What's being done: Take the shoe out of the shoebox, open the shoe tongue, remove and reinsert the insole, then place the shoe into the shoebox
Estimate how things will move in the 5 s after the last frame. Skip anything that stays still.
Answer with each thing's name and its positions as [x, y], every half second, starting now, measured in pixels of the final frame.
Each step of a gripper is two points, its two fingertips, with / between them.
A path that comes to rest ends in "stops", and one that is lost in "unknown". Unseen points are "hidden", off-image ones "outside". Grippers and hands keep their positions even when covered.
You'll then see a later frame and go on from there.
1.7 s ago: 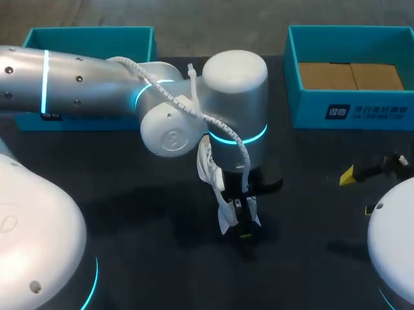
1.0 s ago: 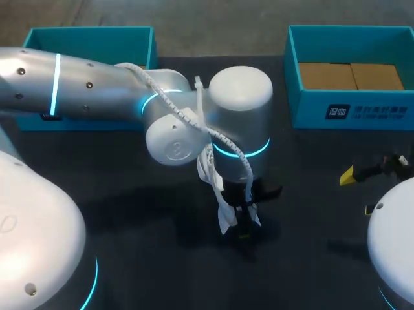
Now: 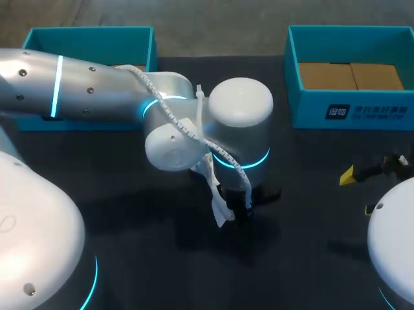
beige and white sneaker: [221, 174] [218, 150] [210, 121] [186, 83] [146, 48] [104, 27] [81, 16] [71, 9] [61, 9] [51, 7] [45, 6]
robot's left gripper: [238, 219]/[240, 226] [229, 202]/[230, 208] [205, 176]/[204, 182] [170, 136]/[167, 142] [128, 91]/[125, 96] [90, 69]/[87, 74] [63, 50]/[61, 54] [58, 44]/[56, 48] [54, 43]/[52, 48] [33, 38]/[31, 43] [27, 33]/[24, 37]

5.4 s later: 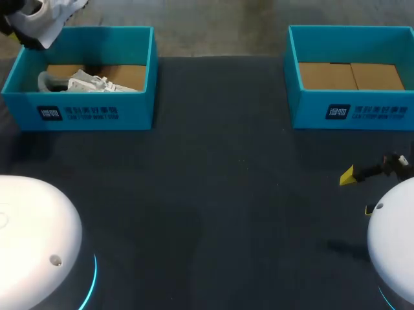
beige and white sneaker: [50, 7] [49, 15] [49, 16] [53, 28] [55, 38] [55, 37] [56, 34] [58, 30] [62, 28] [67, 27] [72, 30]
robot's left gripper: [22, 35]/[17, 38] [12, 39]/[6, 42] [8, 37]/[2, 39] [5, 39]/outside [4, 39]/outside [5, 39]/outside [10, 39]/[4, 38] [10, 28]/[4, 26] [16, 25]/[10, 23] [21, 25]/[15, 24] [26, 30]/[20, 29]

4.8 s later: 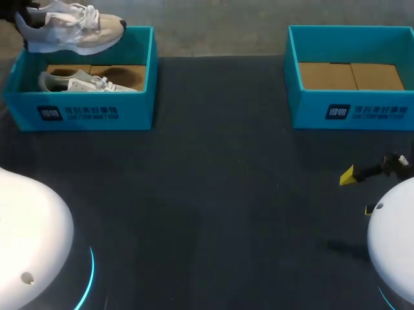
beige and white sneaker: [70, 28] [76, 33] [81, 38] [86, 43] [91, 48] [94, 51] [96, 56] [96, 59] [96, 61] stops
robot's left gripper: [24, 28]/[18, 27] [30, 33]/[24, 31] [35, 37]/[29, 36] [39, 42]/[34, 40] [45, 45]/[39, 44] [50, 47]/[44, 45] [53, 52]/[47, 50] [51, 56]/[46, 55] [52, 61]/[47, 60] [55, 64]/[47, 62] [61, 59]/[40, 57]

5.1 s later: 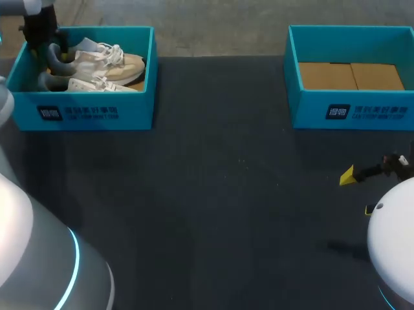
robot's left gripper: [62, 57]/[39, 55] [63, 47]/[36, 47] [62, 39]/[34, 39] [53, 32]/[24, 33] [47, 33]/[16, 35] [44, 53]/[13, 54] [40, 65]/[10, 63] [46, 74]/[18, 71] [48, 81]/[22, 77] [50, 86]/[27, 81] [52, 90]/[32, 86]

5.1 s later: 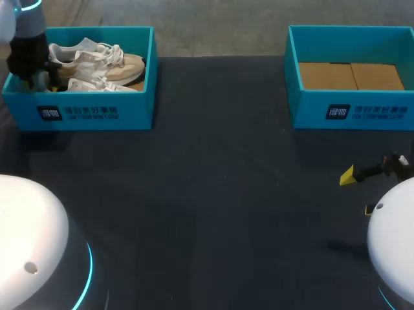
white sneaker with black logo: [90, 94] [90, 94] [92, 94] [92, 93] [92, 93] [89, 93] [86, 94] [85, 89] [87, 83] [84, 76] [80, 69]
robot's left gripper: [53, 91]/[32, 86] [55, 94]/[36, 90] [53, 96]/[40, 93] [49, 95]/[43, 94] [47, 95]/[42, 94] [43, 95]/[37, 93] [37, 94]/[32, 92] [37, 86]/[32, 85] [38, 82]/[33, 80] [34, 74]/[29, 73] [28, 63]/[23, 62]

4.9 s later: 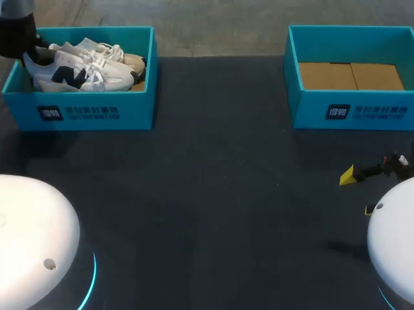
white sneaker with black logo: [81, 71] [79, 61] [77, 50] [74, 43] [82, 62] [97, 91] [120, 115] [144, 139] [170, 170] [187, 186] [199, 192]
robot's left gripper: [30, 66]/[25, 65] [25, 52]/[19, 51] [21, 44]/[15, 43] [16, 43]/[10, 42] [20, 61]/[14, 60] [34, 89]/[28, 88] [56, 116]/[50, 114] [78, 130]/[72, 129] [104, 160]/[97, 159] [121, 178]/[115, 177] [135, 185]/[129, 185]

